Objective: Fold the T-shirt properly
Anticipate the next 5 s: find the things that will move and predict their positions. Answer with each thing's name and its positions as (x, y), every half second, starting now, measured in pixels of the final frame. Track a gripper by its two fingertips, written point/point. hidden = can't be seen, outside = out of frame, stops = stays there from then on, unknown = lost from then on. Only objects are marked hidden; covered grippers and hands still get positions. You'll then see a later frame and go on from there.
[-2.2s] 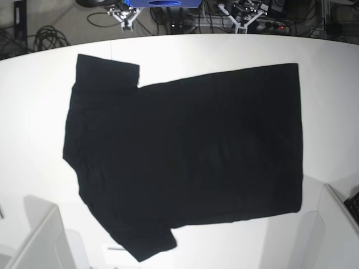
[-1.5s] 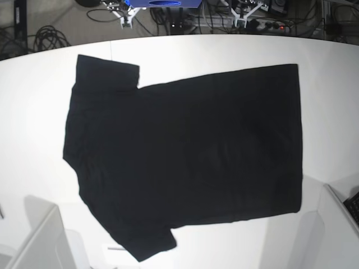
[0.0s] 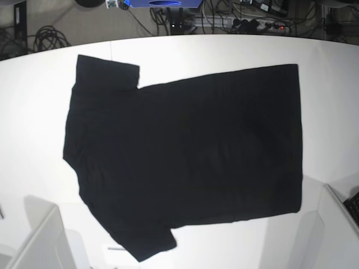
robot's left gripper: outside outside outside (268, 17)/(267, 17) (298, 48)/(298, 48) (338, 55)/(328, 59) (332, 59)/(319, 65) (330, 60)/(318, 65) (318, 61)/(306, 66) (303, 68)/(292, 74) (297, 76)/(287, 82)
robot's right gripper: outside outside (87, 3)/(87, 3) (68, 28)/(68, 28) (73, 81)/(73, 81) (61, 104)/(47, 98) (68, 93)/(57, 85) (88, 95)/(76, 90) (87, 89)/(87, 89) stops

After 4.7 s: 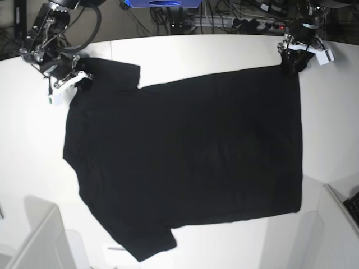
black T-shirt: (182, 151) (180, 144) (178, 138) (174, 127) (174, 124) (174, 126) (174, 129) (175, 137) (178, 143) (179, 147) (180, 150)
robot's left gripper: (297, 71)/(286, 76) (294, 77)/(289, 79) (293, 70)/(293, 70) (295, 57)/(294, 57) (293, 63)/(292, 63) (291, 76)/(290, 76) (295, 84)/(295, 84) (302, 89)/(301, 90) (305, 99)/(305, 99) (311, 106)/(310, 106) (313, 114)/(312, 114)
robot's right gripper: (87, 89)/(87, 89) (87, 89)/(87, 88) (76, 80)/(76, 80) (78, 54)/(78, 54) (75, 69)/(75, 69) (76, 85)/(75, 85) (76, 100)/(76, 100) (77, 110)/(77, 110) (92, 126)/(92, 126) (98, 140)/(98, 140) (99, 147)/(99, 147)

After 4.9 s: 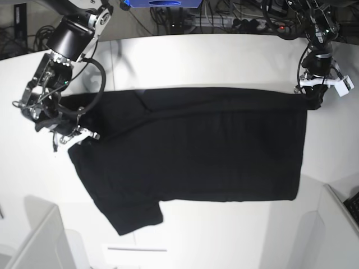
black T-shirt: (180, 150) (180, 151) (181, 151) (181, 151) (182, 151) (182, 151) (182, 151) (182, 151) (182, 151) (183, 148) (184, 140)
robot's left gripper: (313, 109)/(313, 109) (312, 117)/(311, 117) (313, 114)/(310, 117) (323, 113)/(310, 124) (335, 75)/(325, 87) (325, 86)/(316, 97) (315, 93)/(306, 105) (310, 101)/(300, 112) (304, 105)/(303, 107) (305, 102)/(304, 103) (307, 89)/(306, 90)
robot's right gripper: (98, 145)/(98, 145) (99, 150)/(98, 150) (98, 151)/(98, 150) (80, 150)/(72, 144) (72, 111)/(66, 97) (68, 105)/(63, 91) (69, 108)/(65, 94) (69, 115)/(66, 101) (67, 111)/(66, 104) (68, 106)/(67, 105) (69, 91)/(69, 90)

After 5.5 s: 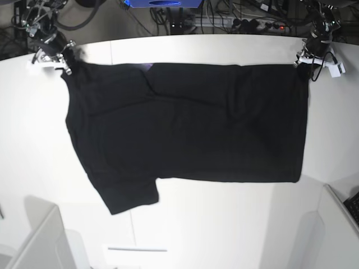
black T-shirt: (181, 127) (181, 115) (182, 112) (187, 105) stops
robot's left gripper: (304, 78)/(303, 79) (305, 68)/(304, 69) (307, 63)/(306, 63) (312, 61)/(311, 62) (331, 60)/(316, 70) outside/(343, 83) (356, 91)/(356, 91) (357, 91)/(357, 91) outside outside outside
robot's right gripper: (71, 73)/(70, 72) (70, 61)/(69, 60) (69, 61)/(68, 60) (68, 64)/(67, 63) (68, 70)/(62, 60) (37, 94)/(30, 85) (68, 144)/(59, 136) (89, 169)/(77, 163) (108, 181)/(92, 173) (114, 181)/(96, 176) (107, 177)/(100, 174)

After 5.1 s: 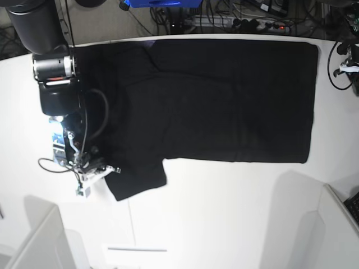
robot's left gripper: outside/(356, 96) outside/(346, 126) (344, 148)/(323, 155) (327, 165)/(306, 169) (316, 161)/(294, 165) (309, 162)/(297, 164) (301, 162)/(300, 162) (297, 162)/(296, 162) (299, 161)/(298, 161) (297, 155)/(296, 155) (305, 146)/(304, 146)
robot's right gripper: (105, 175)/(102, 175) (105, 174)/(105, 174) (105, 175)/(105, 175) (106, 175)/(105, 175) (106, 175)/(105, 175) (106, 175)/(105, 175) (106, 174)/(105, 174) (104, 183)/(103, 183) (102, 180)/(102, 180) (99, 176)/(99, 176) (92, 163)/(92, 163)

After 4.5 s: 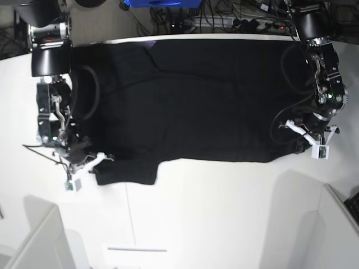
black T-shirt: (185, 104) (185, 99) (185, 91) (185, 85) (186, 81) (187, 79) (188, 77) (189, 76) stops
robot's left gripper: (296, 153)/(295, 153) (304, 145)/(303, 145) (315, 119)/(314, 119) (318, 107)/(318, 107) (323, 99)/(322, 99) (325, 101)/(324, 101) (325, 101)/(324, 101) (325, 97)/(324, 97) (327, 96)/(326, 96) (325, 89)/(324, 89) (324, 85)/(323, 85)
robot's right gripper: (97, 175)/(97, 175) (92, 163)/(92, 163) (86, 149)/(86, 149) (79, 142)/(79, 142) (83, 134)/(82, 134) (76, 121)/(75, 121) (76, 110)/(75, 110) (77, 102)/(77, 101) (74, 98)/(73, 97) (79, 92)/(79, 92) (77, 86)/(76, 86)

